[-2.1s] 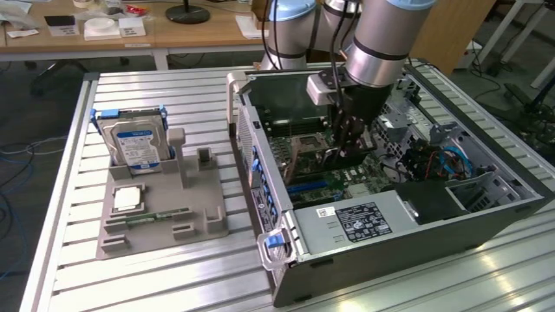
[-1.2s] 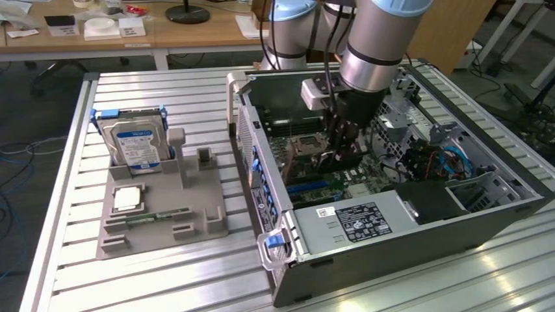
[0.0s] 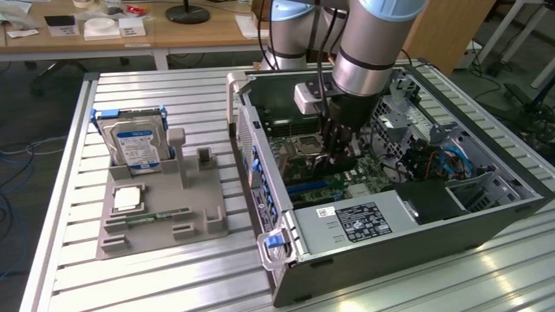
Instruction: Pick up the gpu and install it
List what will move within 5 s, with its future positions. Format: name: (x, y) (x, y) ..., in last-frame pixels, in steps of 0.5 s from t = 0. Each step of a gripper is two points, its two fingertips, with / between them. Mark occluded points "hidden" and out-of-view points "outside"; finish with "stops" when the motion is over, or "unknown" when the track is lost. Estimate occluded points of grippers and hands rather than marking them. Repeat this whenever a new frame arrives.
gripper: (325, 160)/(328, 166) (323, 161)/(326, 167) (321, 161)/(324, 168) (320, 162)/(323, 168) (319, 162)/(322, 169) (318, 162)/(322, 169) (318, 163)/(321, 169) (316, 163)/(320, 170) (315, 163)/(318, 170) stops

